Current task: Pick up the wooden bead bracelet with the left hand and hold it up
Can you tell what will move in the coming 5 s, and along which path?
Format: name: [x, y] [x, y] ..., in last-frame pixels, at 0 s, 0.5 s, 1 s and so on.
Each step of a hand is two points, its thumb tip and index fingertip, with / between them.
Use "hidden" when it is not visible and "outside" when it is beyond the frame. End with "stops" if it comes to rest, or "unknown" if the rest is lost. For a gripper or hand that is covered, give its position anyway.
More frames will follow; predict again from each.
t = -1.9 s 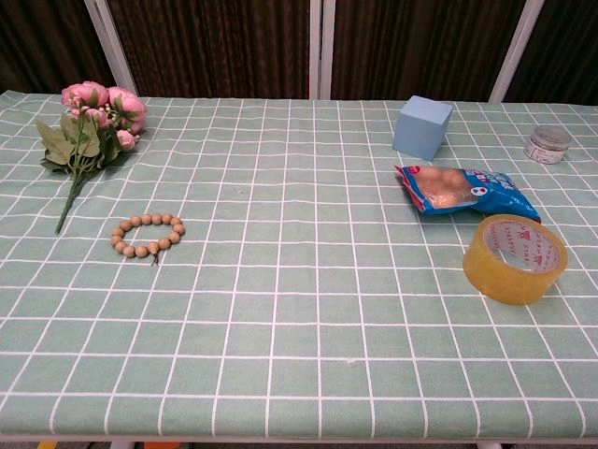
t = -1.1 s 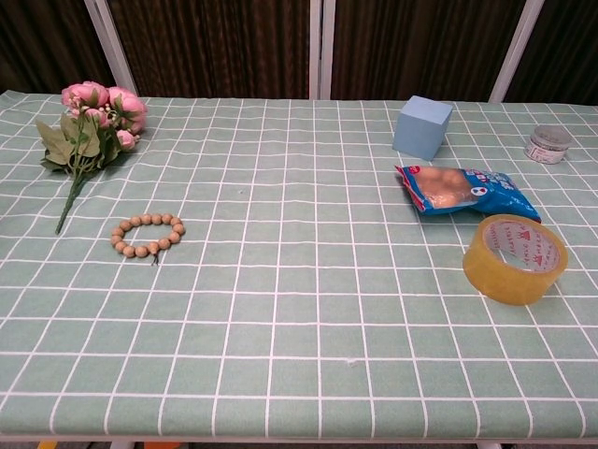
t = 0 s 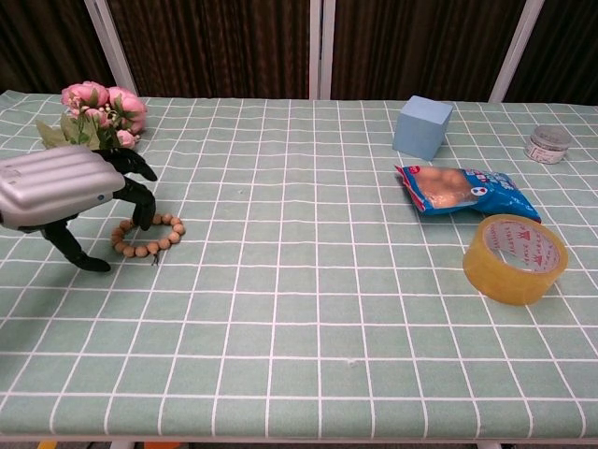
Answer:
wooden bead bracelet: [148, 236] [148, 236] [145, 234] [151, 233] [155, 207] [154, 163] [154, 123] [147, 106] [133, 107] [131, 129] [127, 138]
left robot hand: [108, 268]/[144, 227] [120, 257]/[136, 237] [123, 255]/[129, 242] [130, 240]/[139, 228] [139, 200]/[147, 198] [135, 127]/[152, 142] [110, 75]/[148, 103] [122, 65]/[142, 90] [126, 82]/[132, 92] [127, 95]/[130, 110] [113, 89]/[126, 122]

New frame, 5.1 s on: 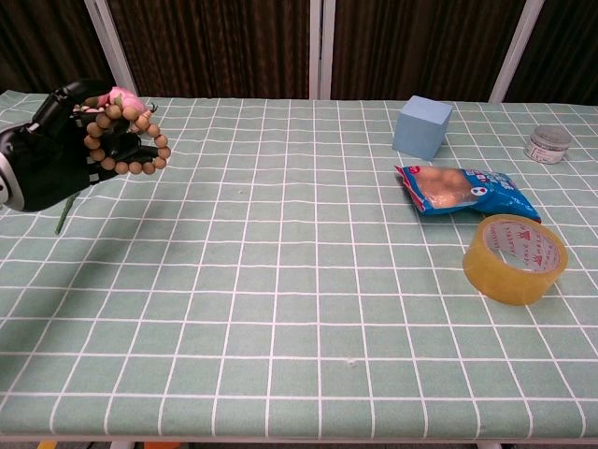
wooden bead bracelet: [126, 139] [127, 145] [127, 147] [133, 144] [141, 146] [143, 146] [141, 150] [142, 150] [149, 147] [158, 143] [161, 138]
left robot hand: [109, 87]/[125, 123] [118, 100]/[125, 128] [115, 109]/[123, 131] [103, 111]/[120, 130] [104, 119]/[132, 129] [108, 102]/[134, 129] [119, 115]/[131, 134] [119, 117]/[132, 132] [120, 124]/[148, 133] [121, 127]/[164, 128] [119, 105]/[167, 120]

